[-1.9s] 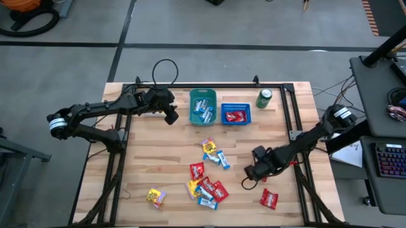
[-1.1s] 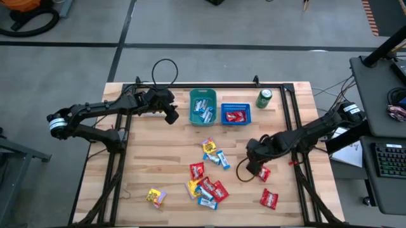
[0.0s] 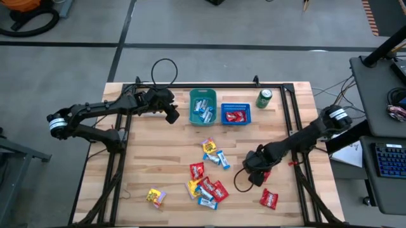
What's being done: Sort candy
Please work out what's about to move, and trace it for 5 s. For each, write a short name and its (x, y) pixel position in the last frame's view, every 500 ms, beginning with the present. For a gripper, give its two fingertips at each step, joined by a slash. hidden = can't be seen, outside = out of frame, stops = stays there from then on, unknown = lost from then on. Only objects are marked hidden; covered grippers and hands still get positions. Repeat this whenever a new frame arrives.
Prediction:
red candy packet: (261, 172) hidden (244, 141) (238, 127) (237, 117) (236, 117) (234, 115) (231, 112) stops
robot's left gripper: (174, 102)/(177, 106) (174, 102)/(177, 106) (174, 102)/(177, 106) (174, 102)/(177, 106) (172, 103)/(175, 107) (173, 108)/(176, 112) (178, 124)/(181, 128) (179, 129)/(181, 133) (180, 130)/(183, 134) stops
robot's right gripper: (258, 178)/(263, 170) (261, 174)/(262, 172) (247, 156)/(247, 156) (231, 123)/(231, 122) (225, 108)/(226, 107) (224, 111)/(228, 105) (227, 111)/(232, 105) (227, 110)/(231, 104) (227, 112)/(233, 105) (228, 111)/(237, 103) (229, 112)/(237, 102)

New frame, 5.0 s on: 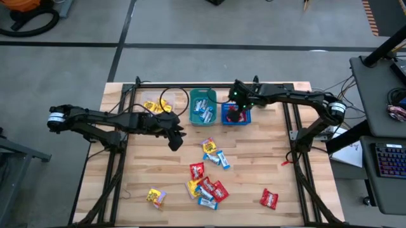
red candy packet: (233, 111) (224, 127) (219, 137) (218, 137) (215, 136) (212, 134) (212, 131) (213, 128) (216, 125) (230, 117) (229, 114)
robot's left gripper: (183, 130)/(185, 134) (195, 126)/(196, 132) (211, 129)/(212, 138) (216, 132)/(215, 143) (216, 136)/(216, 138) (208, 132)/(208, 132) (209, 132)/(209, 132) (210, 129)/(210, 130) (204, 124)/(205, 129) (199, 120)/(201, 126) (197, 121)/(200, 127)
robot's right gripper: (229, 112)/(237, 102) (218, 126)/(215, 114) (217, 139)/(210, 127) (217, 139)/(211, 128) (217, 140)/(211, 128) (216, 131)/(217, 119) (212, 134)/(213, 122) (212, 129)/(212, 127) (218, 122)/(218, 121) (237, 104)/(238, 103) (234, 107)/(238, 102)

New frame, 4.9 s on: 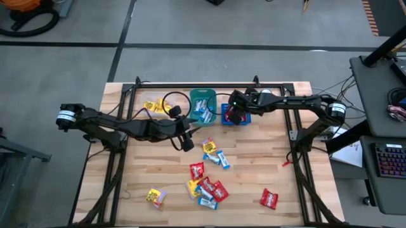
robot's left gripper: (198, 121)/(200, 127) (196, 127)/(198, 133) (197, 139)/(198, 144) (202, 145)/(202, 151) (205, 141)/(204, 149) (203, 144)/(203, 149) (202, 146)/(202, 146) (197, 143)/(197, 143) (201, 145)/(201, 147) (202, 142)/(201, 149) (200, 146)/(200, 149)
robot's right gripper: (235, 107)/(238, 102) (230, 114)/(233, 108) (226, 130)/(229, 123) (228, 144)/(230, 137) (233, 152)/(235, 145) (231, 152)/(233, 145) (230, 152)/(232, 145) (227, 152)/(229, 145) stops

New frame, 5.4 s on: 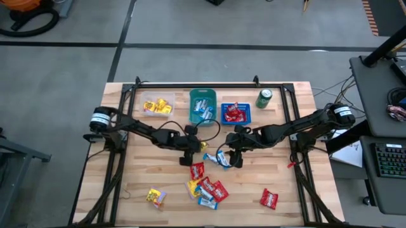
yellow candy packet: (202, 145) (183, 127) (162, 107) (156, 105) (156, 106) stops
blue and white candy bar: (212, 158) (212, 158) (212, 158) (212, 158) (212, 158) (212, 158) (212, 158) (212, 158) (212, 159) (209, 156) (206, 139)
robot's left gripper: (198, 147)/(198, 147) (180, 129)/(180, 129) (156, 106)/(156, 106) (153, 105)/(154, 107) (164, 111)/(166, 113) (180, 131)/(181, 135) (181, 148)/(182, 152) (183, 155)/(184, 160) stops
robot's right gripper: (225, 153)/(226, 145) (224, 153)/(225, 145) (224, 153)/(224, 145) (224, 153)/(224, 145) (223, 154)/(225, 147) (224, 162)/(227, 156) (217, 166)/(218, 159) (213, 164)/(214, 156) (213, 163)/(214, 157) (213, 161)/(213, 161) (208, 138)/(208, 137)

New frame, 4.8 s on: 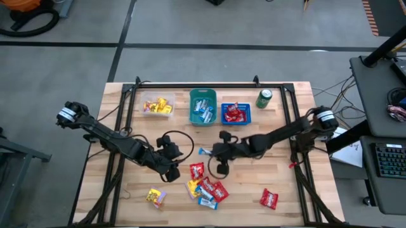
blue and white candy bar: (207, 153) (204, 117) (203, 102) (202, 99) (202, 99) (202, 101) stops
robot's left gripper: (183, 155)/(184, 159) (180, 154)/(182, 158) (180, 153)/(181, 158) (180, 153)/(182, 158) (180, 152)/(182, 157) (181, 150)/(182, 155) (181, 150)/(182, 155) (180, 155)/(182, 159) (177, 170)/(178, 175) (153, 187)/(155, 191) (148, 189)/(152, 194)
robot's right gripper: (210, 154)/(210, 153) (207, 110)/(207, 109) (204, 99)/(204, 98) (204, 97)/(204, 96) (205, 99)/(205, 98) (206, 100)/(206, 99) (204, 105)/(206, 98) (204, 116)/(205, 109) (214, 150)/(213, 145) (217, 163)/(216, 158) (218, 164)/(217, 159)

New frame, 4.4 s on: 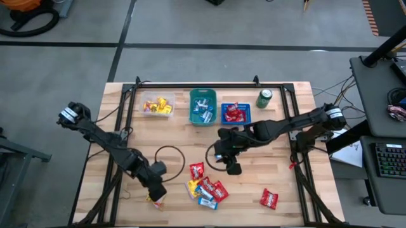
yellow and purple candy packet: (156, 197) (156, 197) (156, 197) (158, 191) (161, 181) hidden hidden hidden (165, 103) stops
robot's left gripper: (156, 187)/(158, 191) (148, 190)/(152, 193) (150, 191)/(154, 196) (152, 193)/(153, 193) (156, 180)/(156, 180) (166, 149)/(166, 149) (159, 105)/(159, 105) (158, 97)/(158, 97) (158, 96)/(161, 98) (168, 107)/(172, 112) (181, 140)/(183, 146)
robot's right gripper: (217, 162)/(216, 156) (218, 164)/(217, 159) (218, 164)/(217, 159) (219, 164)/(218, 159) (221, 163)/(220, 160) (228, 164)/(227, 160) (232, 168)/(232, 165) (232, 167)/(231, 164) (231, 166)/(231, 162) (229, 163)/(229, 161) (227, 162)/(228, 156)

